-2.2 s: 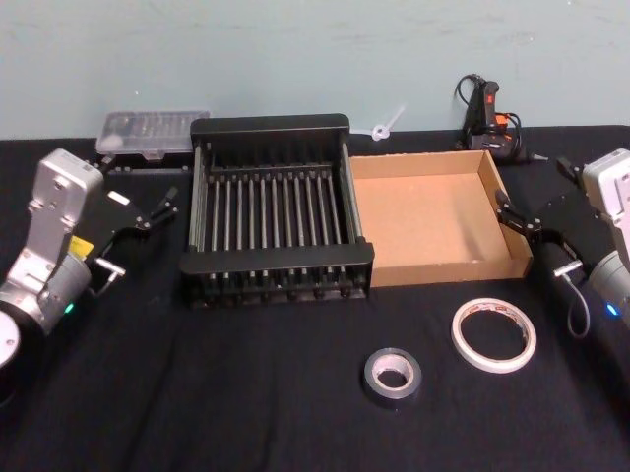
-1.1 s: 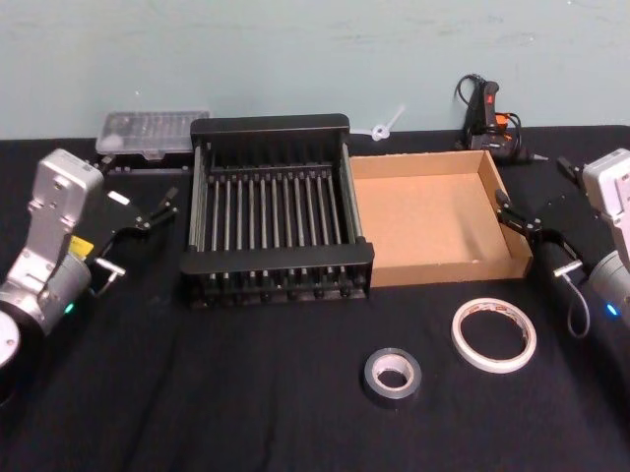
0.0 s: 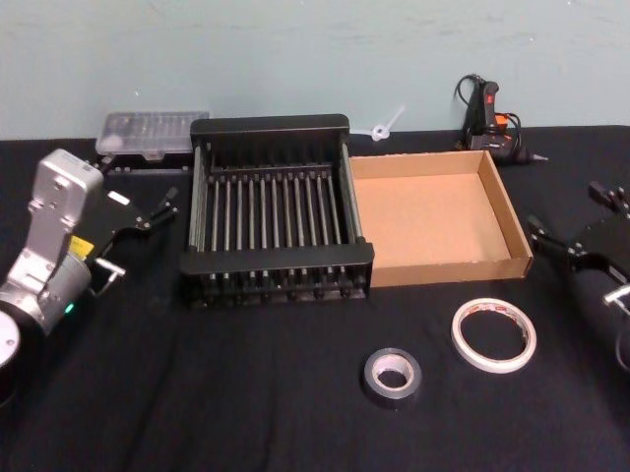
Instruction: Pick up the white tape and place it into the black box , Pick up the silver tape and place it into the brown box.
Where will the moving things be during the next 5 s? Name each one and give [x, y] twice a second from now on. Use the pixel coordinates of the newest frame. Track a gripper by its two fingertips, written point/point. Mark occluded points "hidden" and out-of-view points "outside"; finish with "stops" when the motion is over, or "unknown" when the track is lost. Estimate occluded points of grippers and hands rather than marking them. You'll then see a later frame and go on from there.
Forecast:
robot's right gripper: [531, 219]/[589, 190] [524, 273]/[577, 246] [509, 302]/[559, 278] [501, 317]/[549, 294] [499, 321]/[547, 299] [498, 323]/[546, 301] [498, 322]/[546, 301] [502, 320]/[541, 302] [513, 315]/[532, 307] [522, 313]/[527, 311] [522, 313]/[527, 311]

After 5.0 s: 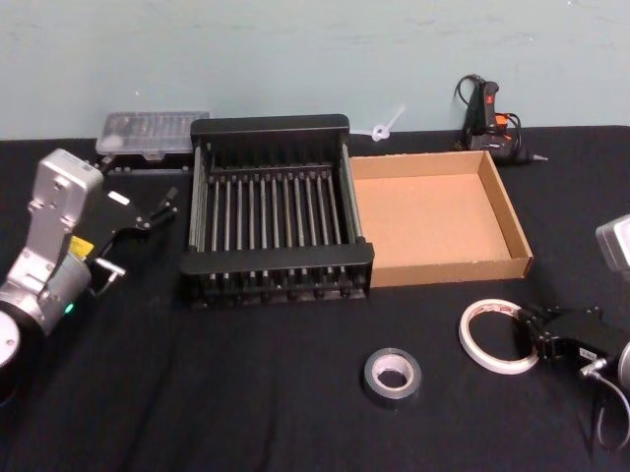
white tape roll: [499, 336] [498, 323] [496, 286] [460, 247] [424, 207] [384, 193] [343, 184] [311, 179] [313, 190] [308, 222] [308, 222]
robot's right gripper: [522, 313]/[527, 311] [521, 298]/[527, 295] [520, 262]/[526, 259] [498, 213]/[504, 210] [448, 178]/[453, 176] [392, 161]/[397, 158] [346, 154]/[351, 151] [332, 150]/[337, 146] [331, 151]/[339, 146] [319, 157]/[346, 139] [311, 164]/[355, 133]

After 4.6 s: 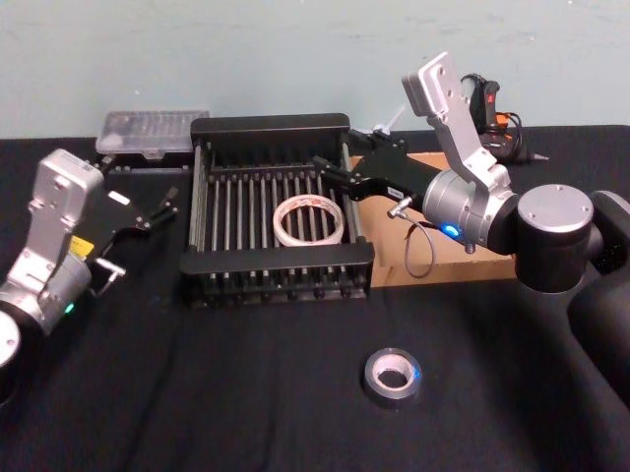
robot's right gripper: [317, 159]/[349, 137] [311, 164]/[355, 133] [334, 159]/[381, 130] [393, 196]/[440, 167] [420, 274]/[465, 242] [401, 338]/[439, 299] [394, 358]/[429, 317] [390, 369]/[424, 329] [387, 369]/[421, 330] [386, 374]/[418, 334] [385, 375]/[418, 335]

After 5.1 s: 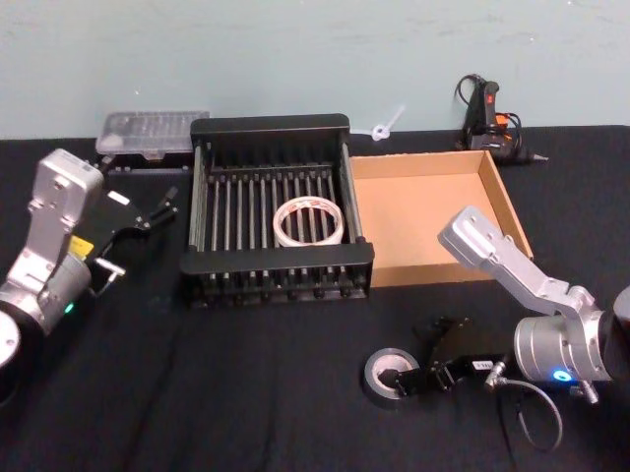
silver tape roll: [393, 378] [393, 378] [397, 375] [399, 370] [410, 312] [421, 259] [428, 233] [435, 207] [439, 217] [441, 221] [441, 221]
robot's right gripper: [385, 375]/[418, 335] [389, 369]/[413, 340] [399, 359]/[407, 349] [401, 358]/[407, 350] [410, 305]/[417, 299] [438, 215]/[447, 210] [445, 190]/[454, 186] [445, 191]/[454, 186] [434, 195]/[461, 182] [425, 200]/[471, 178] [427, 193]/[475, 172]

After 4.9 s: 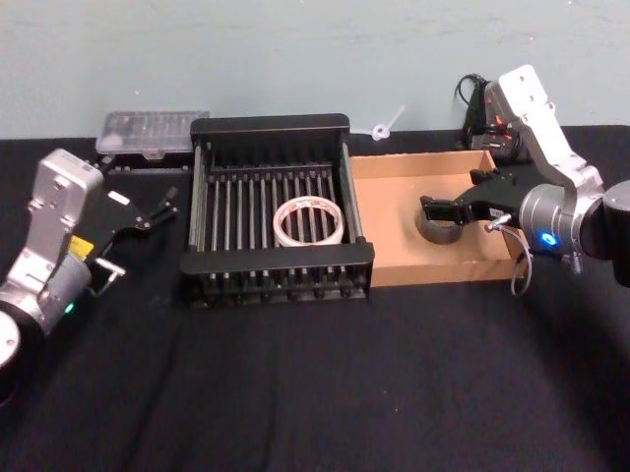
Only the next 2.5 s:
robot's right gripper: [425, 199]/[472, 177] [451, 171]/[507, 150] [474, 196]/[533, 177] stops

